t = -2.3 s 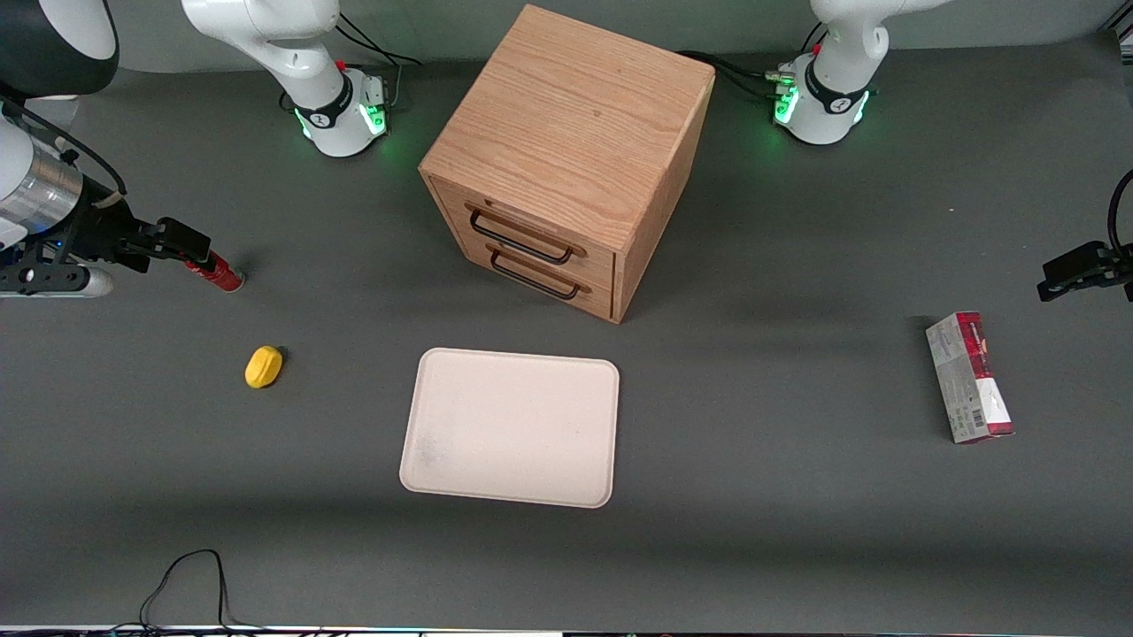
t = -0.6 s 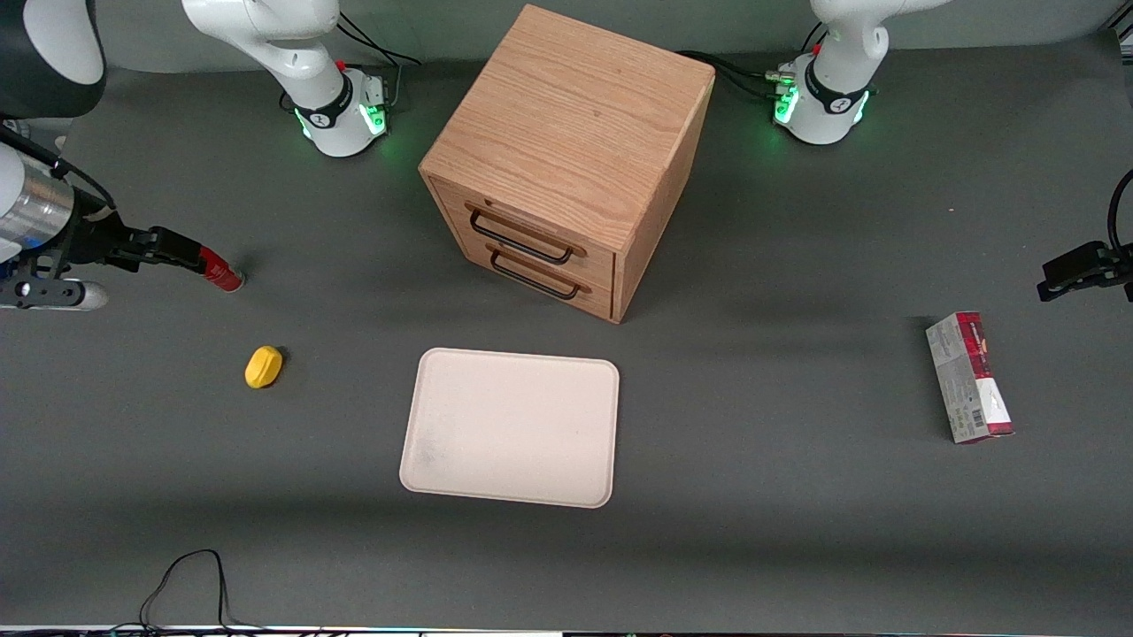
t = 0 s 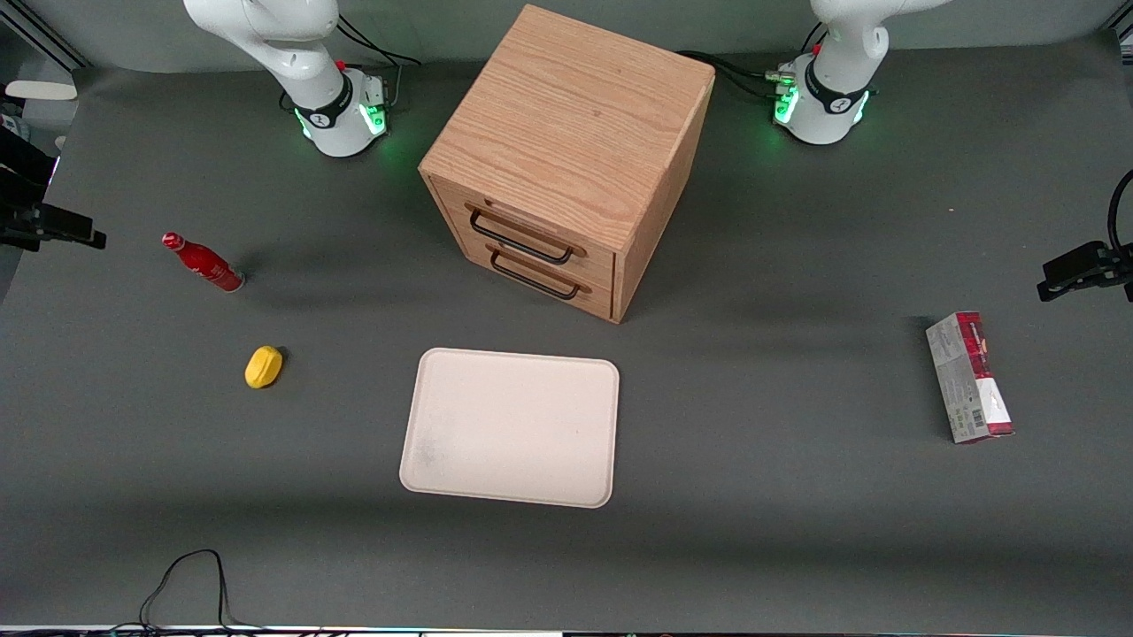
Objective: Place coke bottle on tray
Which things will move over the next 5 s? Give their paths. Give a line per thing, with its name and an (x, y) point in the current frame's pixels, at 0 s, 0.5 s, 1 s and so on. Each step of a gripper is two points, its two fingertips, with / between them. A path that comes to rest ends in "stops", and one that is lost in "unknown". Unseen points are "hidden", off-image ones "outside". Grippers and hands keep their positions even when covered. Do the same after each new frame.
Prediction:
red coke bottle: (205, 264) (205, 264) (205, 264) (205, 264) (205, 264) (205, 264) (205, 264) (205, 264) (190, 262) (161, 260) (121, 273)
gripper: (42, 244)/(102, 242) (63, 214)/(119, 211) (110, 235)/(159, 230) (131, 246)/(177, 242) (144, 249)/(189, 245) (152, 250)/(195, 246) (157, 251)/(193, 247) (172, 253)/(186, 251) (174, 253)/(189, 251) (148, 257)/(166, 255) (59, 262)/(81, 261)

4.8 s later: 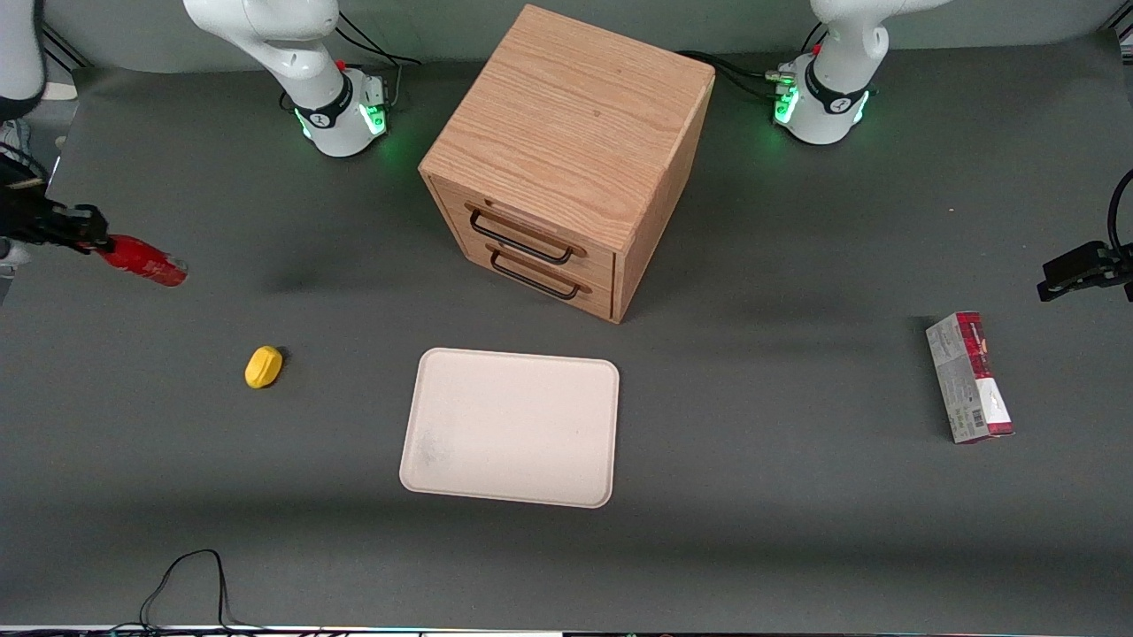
red coke bottle: (142, 258) (108, 296) (176, 342) (303, 392) (366, 419) (391, 434) (407, 440) stops
gripper: (88, 249)/(108, 248) (42, 294)/(65, 293) (122, 340)/(143, 341) (267, 394)/(287, 398) (327, 415)/(347, 419) (371, 441)/(389, 445) (384, 442)/(402, 447) (392, 445)/(409, 451) (381, 442)/(418, 454) (372, 440)/(423, 456) (370, 441)/(421, 458)

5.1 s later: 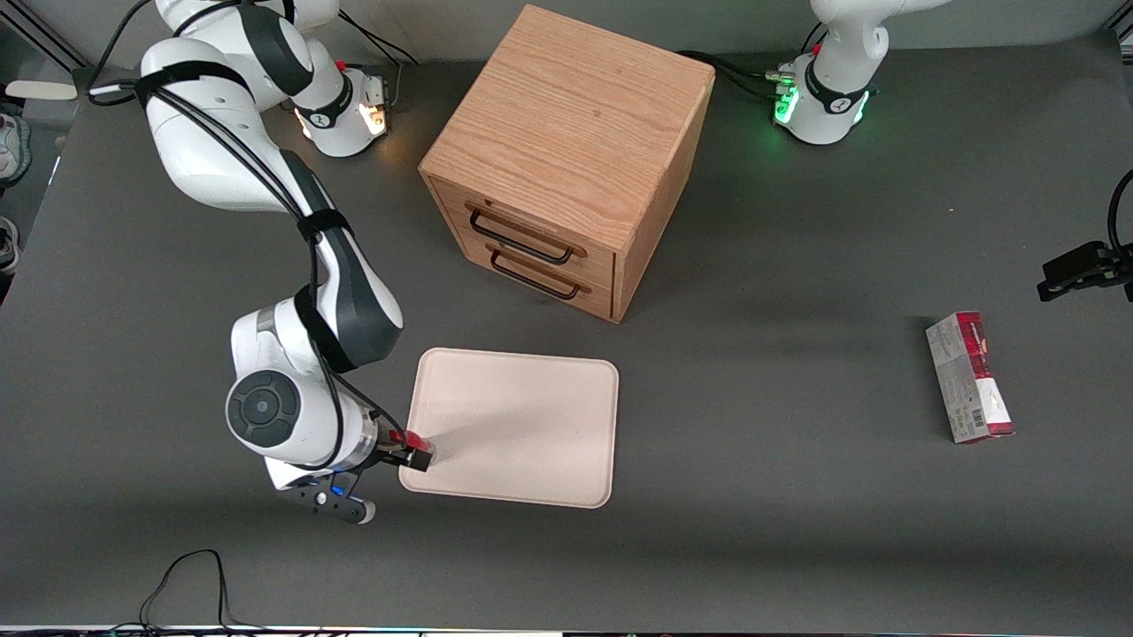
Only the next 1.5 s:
gripper: (364, 443)/(415, 460) (245, 408)/(304, 416) (186, 342)/(247, 341) (165, 281)/(226, 280)

